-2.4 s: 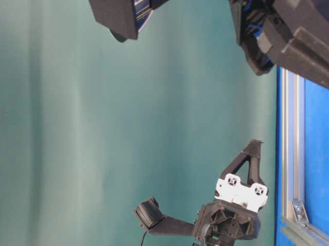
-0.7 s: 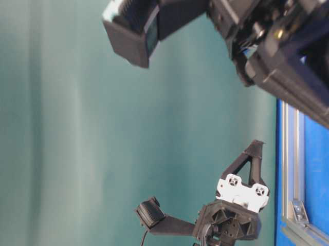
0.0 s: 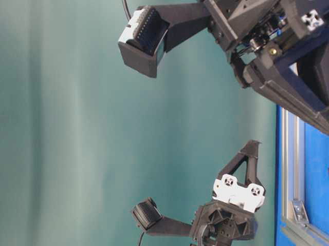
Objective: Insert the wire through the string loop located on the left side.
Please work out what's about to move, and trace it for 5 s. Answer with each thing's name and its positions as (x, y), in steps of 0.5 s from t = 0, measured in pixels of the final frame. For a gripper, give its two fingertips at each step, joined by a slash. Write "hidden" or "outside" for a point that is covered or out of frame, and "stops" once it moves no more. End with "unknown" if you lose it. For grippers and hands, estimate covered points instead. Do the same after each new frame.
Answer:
left gripper: (256, 141)/(253, 140) (256, 141)/(253, 140) (256, 141)/(253, 140) (256, 141)/(253, 140) (256, 141)/(253, 140) (256, 141)/(253, 140) (256, 141)/(253, 140) (256, 141)/(253, 140) (256, 142)/(253, 141) (256, 143)/(253, 142) (256, 164)/(254, 164)

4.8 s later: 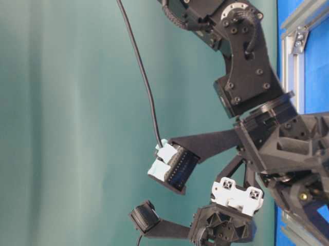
left gripper: (256, 143)/(253, 143) (256, 199)/(254, 198) (256, 243)/(254, 243) outside outside outside outside outside outside outside outside

